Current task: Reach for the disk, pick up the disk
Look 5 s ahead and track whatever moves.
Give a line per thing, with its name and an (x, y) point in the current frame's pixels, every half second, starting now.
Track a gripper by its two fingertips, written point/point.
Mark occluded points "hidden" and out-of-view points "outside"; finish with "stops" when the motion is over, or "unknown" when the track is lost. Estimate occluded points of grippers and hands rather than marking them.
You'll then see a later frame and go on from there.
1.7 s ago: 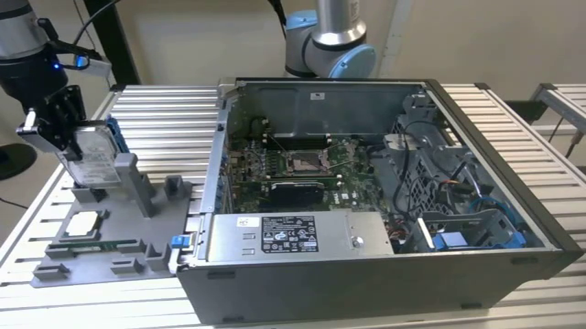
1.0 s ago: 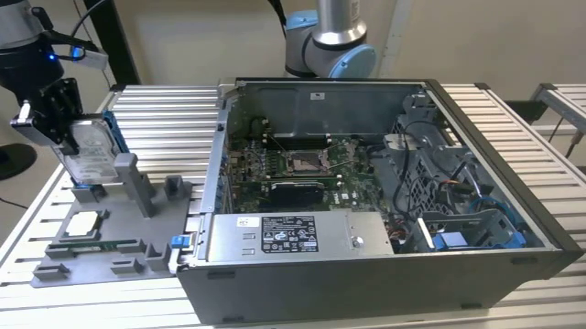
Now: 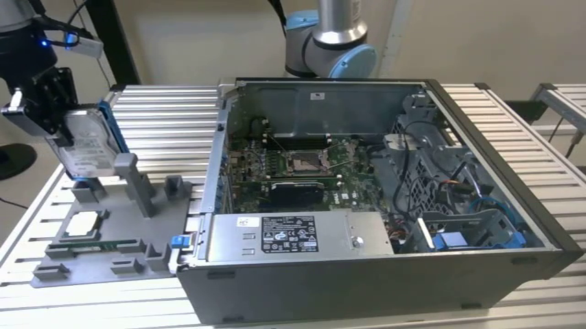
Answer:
hard disk in blue caddy: (87, 143) (84, 140) (82, 135) (80, 131) (77, 126) (75, 122) (72, 118) (69, 113) (66, 108) (61, 99) (56, 89)
gripper: (73, 142)/(73, 142) (70, 138)/(70, 138) (67, 133)/(67, 133) (64, 129)/(64, 129) (62, 125)/(62, 125) (59, 121)/(59, 121) (56, 116)/(56, 116) (53, 111)/(53, 111) (50, 105)/(50, 105) (46, 99)/(46, 99) (40, 89)/(40, 89)

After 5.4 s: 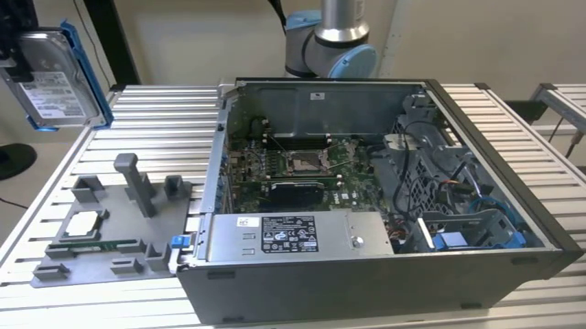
hard disk in blue caddy: (51, 81) (43, 66) (36, 52) (30, 40) (24, 28) (31, 28) (43, 28) (58, 28) (73, 28) (88, 28) (103, 28)
gripper: (32, 77)/(32, 77) (23, 61)/(23, 61) (12, 44)/(12, 44) (1, 26)/(1, 26) outside (8, 22)/(8, 22) (24, 22)/(24, 22) (41, 22)/(41, 22) (58, 22)/(58, 22) (75, 22)/(75, 22) (91, 22)/(91, 22)

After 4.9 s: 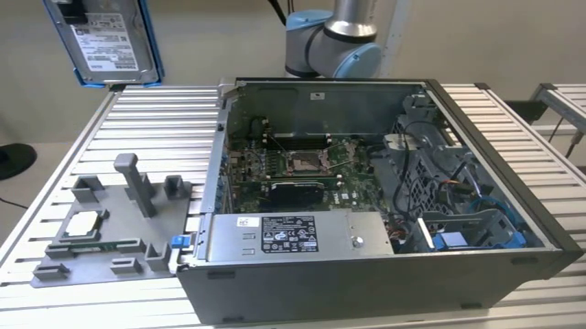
hard disk in blue caddy: (101, 28) (115, 28) (132, 28) (146, 28) (155, 28) (164, 28) (176, 29) (191, 29) (209, 30) (226, 30) (243, 31)
gripper: (88, 22)/(88, 22) (105, 22)/(105, 22) (122, 22)/(122, 22) (135, 22)/(135, 22) (144, 22)/(144, 22) (155, 22)/(155, 22) (168, 22)/(168, 22) (182, 23)/(182, 23) (199, 23)/(199, 23) (214, 24)/(214, 24) (229, 24)/(229, 24)

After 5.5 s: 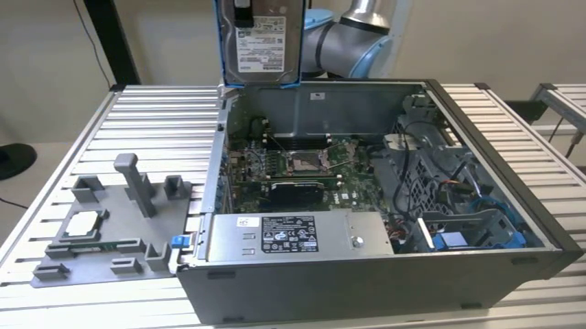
hard disk in blue caddy: (260, 31) (274, 31) (288, 32) (302, 32) (316, 32) (329, 32) (342, 33) (355, 33) (368, 34) (381, 34) (394, 35)
gripper: (247, 25)/(247, 25) (261, 25)/(261, 25) (275, 26)/(275, 26) (289, 26)/(289, 26) (302, 27)/(302, 27) (316, 27)/(316, 27) (329, 28)/(329, 28) (342, 28)/(342, 28) (355, 29)/(355, 29) (368, 29)/(368, 29) (382, 30)/(382, 30)

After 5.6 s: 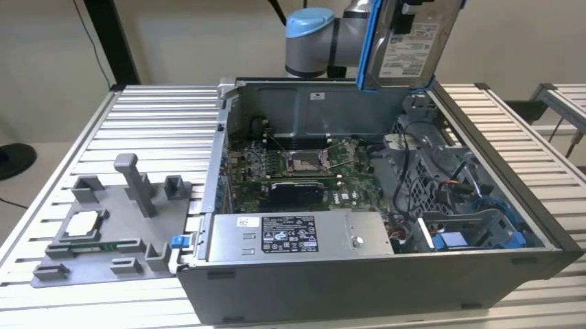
hard disk in blue caddy: (410, 36) (424, 36) (437, 37) (448, 37) (455, 37) (459, 37) (461, 38) (464, 39) (469, 43) (474, 48) (480, 53)
gripper: (398, 31)/(398, 31) (411, 31)/(411, 31) (424, 32)/(424, 32) (435, 33)/(435, 33) (444, 33)/(444, 33) (444, 33)/(444, 33) (447, 33)/(447, 33) (449, 34)/(449, 34) (453, 37)/(453, 37) (458, 42)/(458, 42) (464, 46)/(464, 46)

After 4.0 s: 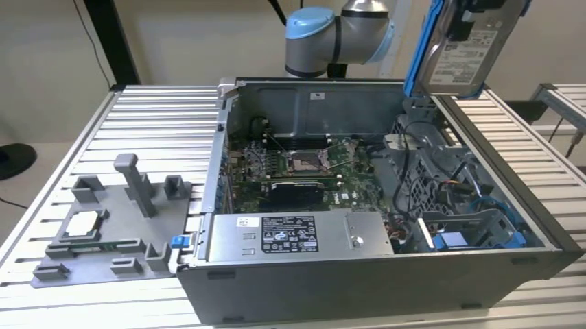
hard disk in blue caddy: (469, 43) (474, 48) (480, 53) (486, 58) (492, 63) (499, 68) (505, 74) (511, 81) (517, 87) (524, 93) (527, 97)
gripper: (453, 37)/(453, 37) (458, 42)/(458, 42) (464, 46)/(464, 46) (469, 51)/(469, 51) (474, 56)/(474, 56) (480, 61)/(480, 61) (487, 67)/(487, 67) (493, 73)/(493, 73) (499, 79)/(499, 79) (505, 85)/(505, 85) (512, 92)/(512, 92)

